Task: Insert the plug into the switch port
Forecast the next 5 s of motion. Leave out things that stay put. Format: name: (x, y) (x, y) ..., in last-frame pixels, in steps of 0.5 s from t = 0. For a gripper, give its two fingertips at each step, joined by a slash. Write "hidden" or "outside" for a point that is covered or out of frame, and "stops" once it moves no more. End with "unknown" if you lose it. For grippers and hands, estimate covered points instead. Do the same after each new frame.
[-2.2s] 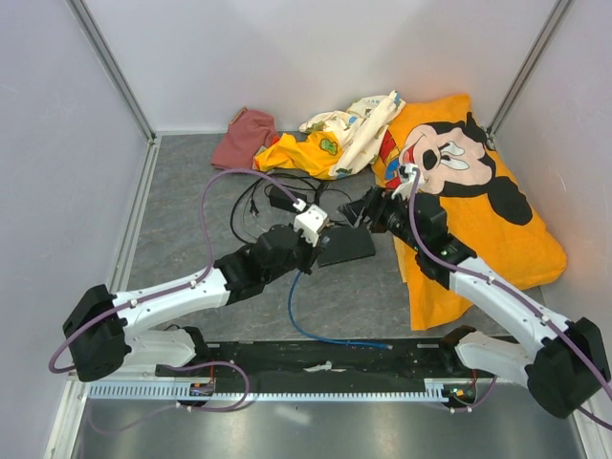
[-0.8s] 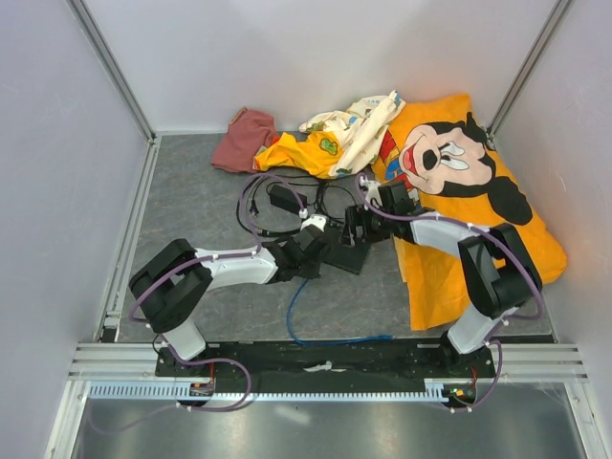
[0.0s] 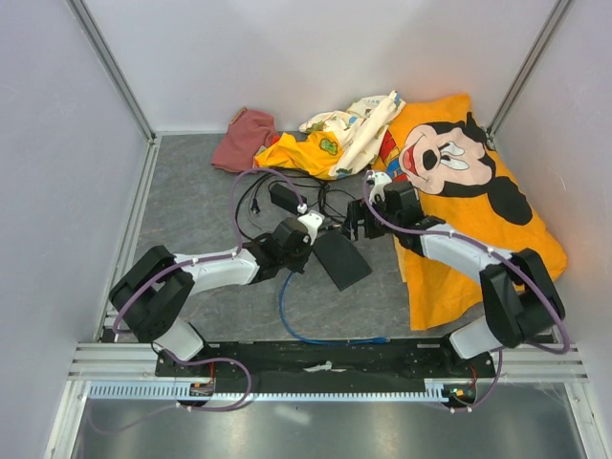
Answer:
black network switch: (341, 259) (341, 259) (341, 259) (341, 259) (342, 259) (344, 255) (344, 256) (345, 254) (346, 251) (349, 253) (353, 264)
robot's left gripper: (305, 258)/(305, 258) (304, 259)/(304, 259) (305, 256)/(305, 256) (306, 254)/(306, 254) (307, 254)/(307, 254) (308, 253)/(308, 253) (309, 253)/(309, 253) (309, 252)/(309, 252) (311, 250)/(311, 250) (315, 247)/(315, 247) (315, 253)/(323, 259)
robot's right gripper: (341, 230)/(364, 224) (336, 242)/(357, 236) (333, 241)/(354, 235) (331, 241)/(351, 234) (330, 241)/(350, 233) (327, 240)/(344, 233) (325, 240)/(342, 234) (323, 240)/(340, 234) (322, 238)/(340, 232) (326, 235)/(345, 229) (330, 250)/(353, 243)

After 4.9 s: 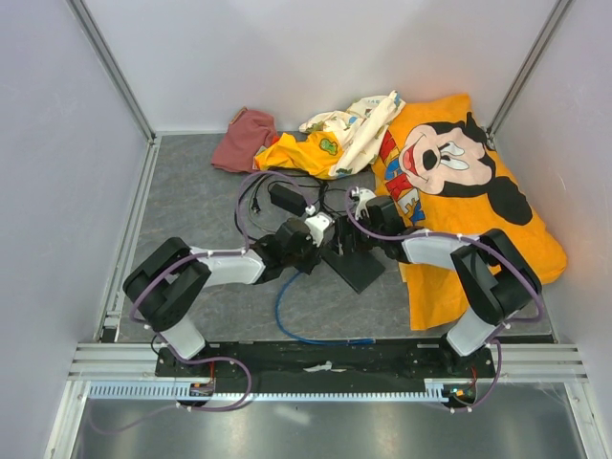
black ethernet cable: (277, 208) (277, 208) (277, 208) (277, 208) (274, 213) (271, 219) (267, 217) (272, 224) (275, 227) stops
robot's left gripper: (317, 257)/(320, 259) (293, 221)/(316, 231) (307, 208)/(323, 217) (321, 224)/(328, 230) (323, 230)/(325, 232) (278, 229)/(278, 229) (240, 214)/(240, 214) (293, 241)/(293, 241) (304, 245)/(304, 245) (300, 244)/(308, 251) (303, 237)/(318, 252)
robot's right gripper: (330, 248)/(353, 241) (344, 243)/(370, 236) (354, 237)/(382, 231) (355, 232)/(384, 227) (355, 232)/(383, 227) (354, 233)/(382, 228) (335, 237)/(359, 228) (312, 231)/(323, 219) (300, 232)/(302, 224) (304, 225)/(304, 225) (315, 231)/(315, 231)

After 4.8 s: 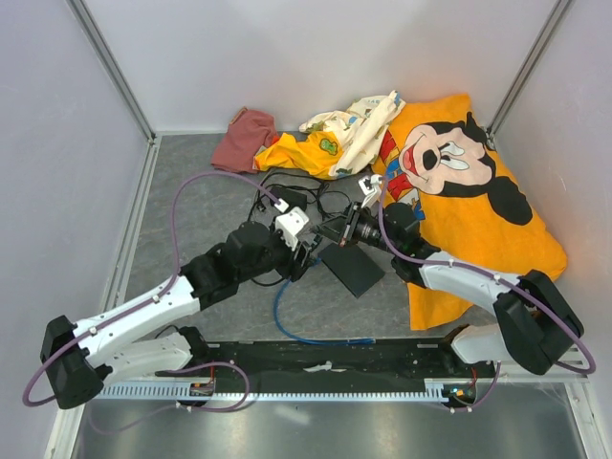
robot's left gripper: (301, 243)/(316, 258) (313, 232)/(322, 240) (315, 233)/(325, 242) (314, 237)/(323, 246) (323, 239)/(324, 240) (322, 254)/(322, 254) (316, 284)/(316, 284) (316, 277)/(316, 277) (315, 274)/(315, 274) stops
robot's right gripper: (313, 229)/(313, 229) (317, 231)/(317, 231) (319, 231)/(319, 231) (319, 231)/(319, 231) (319, 230)/(319, 230) (332, 224)/(349, 227) (347, 233)/(371, 232) (340, 239)/(362, 236) (338, 243)/(359, 240) (335, 246)/(355, 242) (333, 244)/(352, 241)

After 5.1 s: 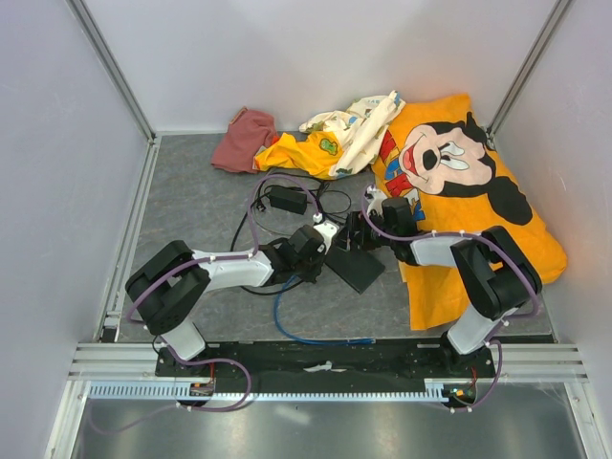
robot's left gripper: (319, 271)/(319, 271) (317, 269)/(317, 269) (318, 268)/(318, 268) (322, 265)/(323, 265) (315, 254)/(335, 267) (302, 246)/(325, 258) (257, 226)/(283, 225) (248, 213)/(276, 212) (288, 222)/(307, 232) (312, 220)/(319, 228) (319, 226)/(323, 233)
robot's right gripper: (332, 243)/(351, 241) (330, 242)/(347, 240) (327, 242)/(344, 240) (334, 242)/(355, 241) (344, 245)/(368, 244) (343, 249)/(367, 245) (315, 238)/(341, 226) (324, 237)/(352, 227) (336, 238)/(364, 228) (346, 235)/(374, 228) (345, 235)/(373, 228)

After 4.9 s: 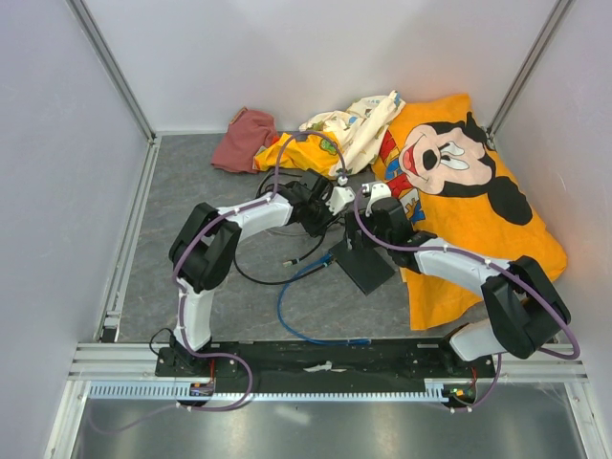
thin gray cable: (282, 228) (282, 228) (258, 239) (231, 245) (228, 246) (232, 246) (234, 246) (239, 249) (251, 242) stops
robot's left gripper: (319, 226)/(323, 233) (319, 227)/(323, 233) (309, 239)/(309, 239) (264, 239)/(264, 239) (276, 231)/(276, 231) (275, 239)/(285, 245) (281, 238)/(286, 242) (289, 238)/(289, 238) (301, 222)/(301, 222) (307, 226)/(307, 226) (310, 225)/(310, 225)
robot's right gripper: (345, 235)/(373, 228) (345, 236)/(372, 229) (346, 236)/(373, 230) (340, 238)/(366, 231) (319, 228)/(339, 222) (327, 235)/(350, 227) (327, 235)/(351, 226) (325, 237)/(347, 228) (313, 226)/(328, 212) (305, 215)/(312, 206) (306, 213)/(308, 209)

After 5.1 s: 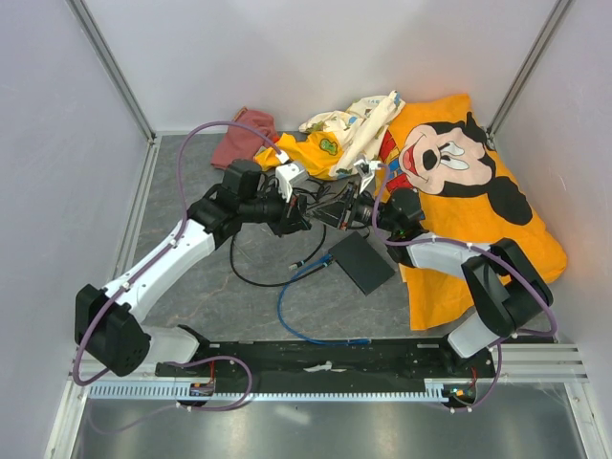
thin gray cable: (255, 240) (257, 241) (264, 246) (269, 249) (271, 251) (273, 249) (273, 245) (276, 246) (277, 247) stops
robot's left gripper: (310, 226)/(310, 226) (299, 218)/(313, 232) (306, 219)/(323, 235) (310, 221)/(325, 235) (318, 226)/(329, 236) (321, 227)/(321, 227) (319, 241)/(319, 241) (323, 245)/(323, 245) (320, 241)/(324, 244) (313, 233)/(326, 249) (314, 237)/(322, 246)
robot's right gripper: (307, 213)/(308, 211) (315, 208)/(317, 208) (318, 222)/(320, 222) (326, 216)/(328, 217) (328, 214)/(330, 215) (333, 201)/(345, 207) (332, 207)/(342, 206) (324, 225)/(331, 223) (326, 223)/(326, 223) (326, 231)/(326, 231) (324, 231)/(324, 231)

